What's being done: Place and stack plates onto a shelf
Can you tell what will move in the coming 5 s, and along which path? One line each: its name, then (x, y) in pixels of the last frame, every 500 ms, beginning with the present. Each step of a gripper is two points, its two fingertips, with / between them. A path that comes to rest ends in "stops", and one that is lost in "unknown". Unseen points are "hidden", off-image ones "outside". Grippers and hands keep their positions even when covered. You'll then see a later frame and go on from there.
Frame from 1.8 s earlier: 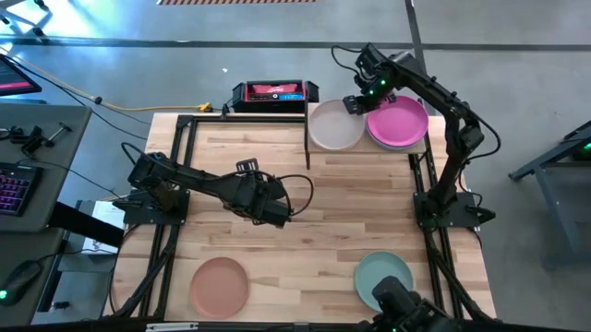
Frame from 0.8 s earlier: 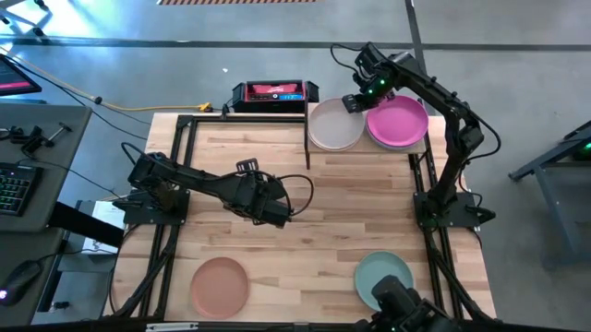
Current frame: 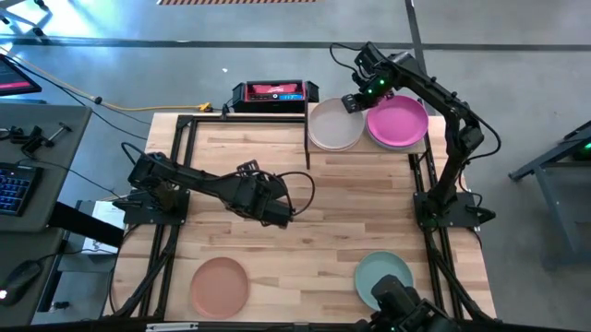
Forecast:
robot's left gripper: (264, 181)/(268, 190) (264, 180)/(268, 189) (264, 182)/(268, 191) (264, 182)/(268, 191) (264, 183)/(268, 192) (264, 184)/(267, 193) (264, 190)/(267, 199) (266, 193)/(269, 202) (265, 197)/(268, 206) stops
robot's right gripper: (356, 110)/(356, 110) (355, 114)/(357, 113) (354, 115)/(359, 113) (362, 127)/(366, 125) (360, 169)/(363, 164) (365, 202)/(366, 196) (377, 242)/(376, 235) (378, 256)/(377, 249) stops

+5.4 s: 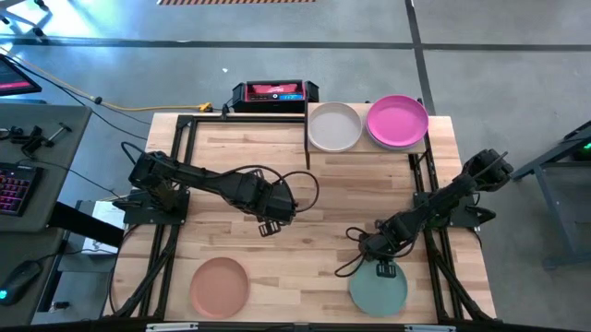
teal plate: (378, 286) (380, 290) (374, 285) (363, 265) (345, 226) (334, 176) (341, 133) (337, 119) stops
robot's right gripper: (378, 258)/(378, 257) (381, 262)/(381, 262) (383, 258)/(383, 258) (378, 242)/(378, 242) (358, 207)/(358, 207) (356, 167)/(356, 167) (370, 123)/(370, 123) (363, 108)/(363, 108) stops

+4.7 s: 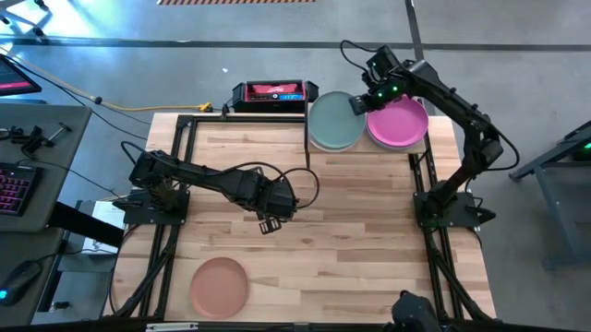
robot's left gripper: (267, 196)/(270, 205) (267, 196)/(270, 205) (267, 196)/(270, 205) (267, 196)/(270, 205) (267, 195)/(270, 204) (281, 165)/(289, 171) (295, 170)/(302, 177) (308, 167)/(315, 173) (313, 167)/(321, 172) stops

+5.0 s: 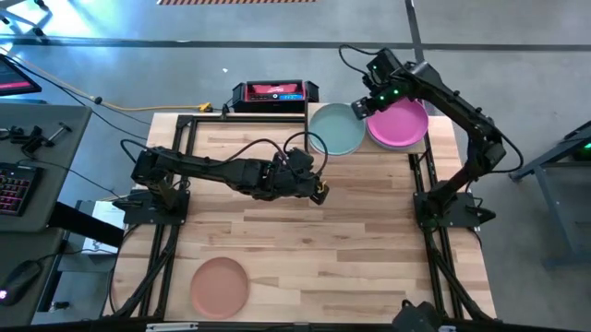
robot's left gripper: (313, 167)/(321, 172) (313, 167)/(321, 172) (313, 175)/(320, 182) (277, 209)/(281, 217) (248, 223)/(252, 232) (243, 235)/(247, 244) (233, 248)/(236, 258) (221, 258)/(222, 268) (219, 256)/(220, 266) (214, 247)/(215, 257) (214, 251)/(216, 260)
robot's right gripper: (361, 111)/(367, 109) (364, 122)/(370, 119) (363, 144)/(368, 140) (358, 163)/(363, 158) (358, 173)/(362, 167) (357, 183)/(360, 177) (352, 194)/(355, 188) (346, 200)/(349, 193) (341, 200)/(344, 194) (332, 213)/(335, 206) (331, 221)/(334, 214)

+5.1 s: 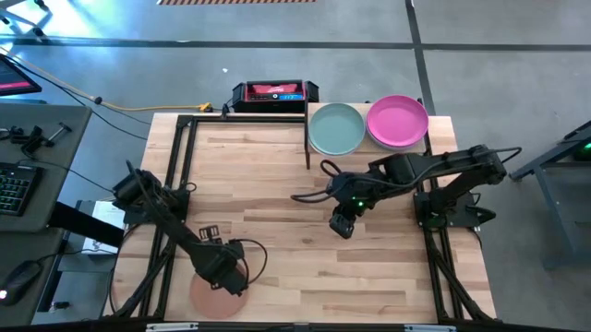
salmon pink plate: (220, 288) (220, 288) (220, 288) (218, 288) (223, 291) (233, 271) (258, 243) (280, 203) (304, 169) (310, 164) (319, 161)
robot's left gripper: (214, 250)/(216, 259) (216, 251)/(218, 260) (214, 253)/(215, 261) (214, 258)/(214, 259) (221, 262)/(221, 262) (227, 248)/(227, 248) (249, 215)/(249, 215) (264, 179)/(264, 179) (284, 148)/(284, 148) (287, 143)/(287, 143) (295, 140)/(295, 140)
robot's right gripper: (331, 221)/(334, 215) (331, 221)/(334, 215) (331, 221)/(335, 215) (331, 220)/(334, 214) (331, 220)/(334, 214) (331, 218)/(334, 212) (339, 203)/(342, 196) (346, 171)/(349, 164) (344, 154)/(347, 146) (338, 147)/(342, 139) (337, 148)/(341, 140)

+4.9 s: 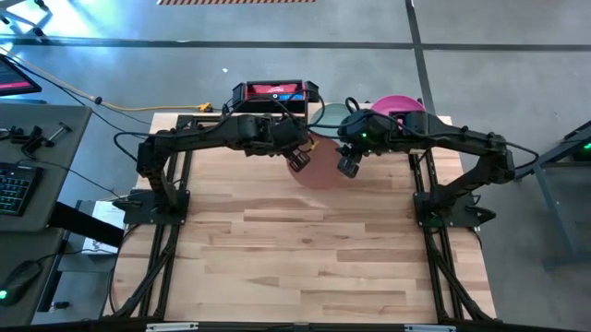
salmon pink plate: (318, 161) (325, 160) (329, 159) (332, 154) (336, 145) (339, 136) (342, 123) (341, 117) (336, 123) stops
robot's left gripper: (294, 141)/(294, 141) (299, 139)/(299, 139) (303, 140)/(303, 141) (305, 139)/(306, 140) (306, 143)/(310, 148) (294, 130)/(298, 136) (272, 135)/(276, 142) (268, 131)/(272, 139) stops
robot's right gripper: (337, 149)/(340, 142) (340, 147)/(345, 140) (345, 143)/(345, 142) (346, 143)/(346, 143) (349, 144)/(349, 144) (358, 131)/(358, 131) (365, 113)/(365, 113) (362, 112)/(362, 112) (359, 115)/(359, 115) stops

